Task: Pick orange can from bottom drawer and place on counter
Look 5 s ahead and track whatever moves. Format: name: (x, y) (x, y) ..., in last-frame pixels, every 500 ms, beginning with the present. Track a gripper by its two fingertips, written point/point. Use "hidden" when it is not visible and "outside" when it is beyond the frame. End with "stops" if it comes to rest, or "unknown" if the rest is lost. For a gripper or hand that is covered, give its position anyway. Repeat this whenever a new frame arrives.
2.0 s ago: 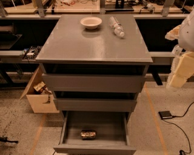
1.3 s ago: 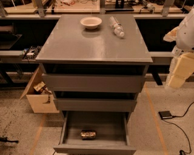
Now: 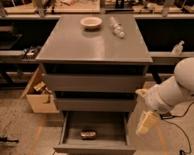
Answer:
robot gripper: (136, 92)/(138, 134) (132, 93)/(134, 134) (129, 95)/(130, 134) (126, 98)/(126, 134) (122, 101)/(122, 134) (118, 104)/(118, 135) (114, 107)/(113, 136) (113, 108)/(113, 136) (112, 110)/(112, 137) (109, 113)/(109, 139) (104, 117)/(105, 141)

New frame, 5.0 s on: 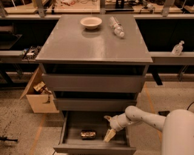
robot gripper: (104, 117)/(105, 141) (104, 117)/(105, 142) (102, 117)/(103, 142) (101, 117)/(100, 141) (98, 118)/(97, 142) (95, 120)/(95, 142) (93, 120)/(92, 143) (91, 123)/(91, 142) (89, 129)/(88, 140) (89, 130)/(89, 140) (92, 128)/(92, 138)

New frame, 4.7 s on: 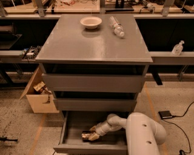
orange can: (89, 135) (94, 133) (98, 130) (101, 127) (105, 122) (108, 121) (107, 123) (107, 121) (108, 115) (109, 108) (109, 101)
robot gripper: (90, 130)/(89, 140) (94, 127)/(93, 137) (98, 125)/(98, 135) (101, 122)/(101, 132) (106, 117)/(106, 128) (109, 116)/(109, 128) (108, 118)/(107, 130) (108, 115)/(107, 127) (109, 109)/(109, 122) (110, 102)/(109, 115) (110, 95)/(109, 108)

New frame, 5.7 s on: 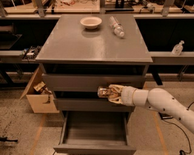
orange can: (109, 93) (112, 83) (113, 75) (113, 69) (112, 60) (110, 49) (105, 41) (103, 35) (100, 32) (101, 31) (103, 30)
robot gripper: (109, 86)/(109, 100) (113, 76)/(112, 90) (114, 68)/(113, 83) (114, 62)/(113, 78) (112, 52)/(112, 69) (110, 40)/(110, 57) (106, 32)/(106, 48) (104, 28)/(103, 43) (101, 25)/(99, 39) (103, 25)/(99, 38) (105, 25)/(100, 36)

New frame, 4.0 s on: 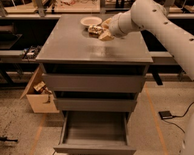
orange can: (100, 32) (101, 31) (103, 30) (103, 31) (103, 35) (102, 39) (102, 41) (101, 42) stops
robot gripper: (101, 25)/(99, 39) (103, 25)/(99, 38) (105, 25)/(100, 36) (107, 26)/(100, 36) (105, 31)/(100, 39) (104, 35)/(99, 43) (104, 37)/(99, 45) (103, 38)/(99, 46) (103, 38)/(98, 47) (109, 35)/(102, 48) (119, 34)/(112, 46)

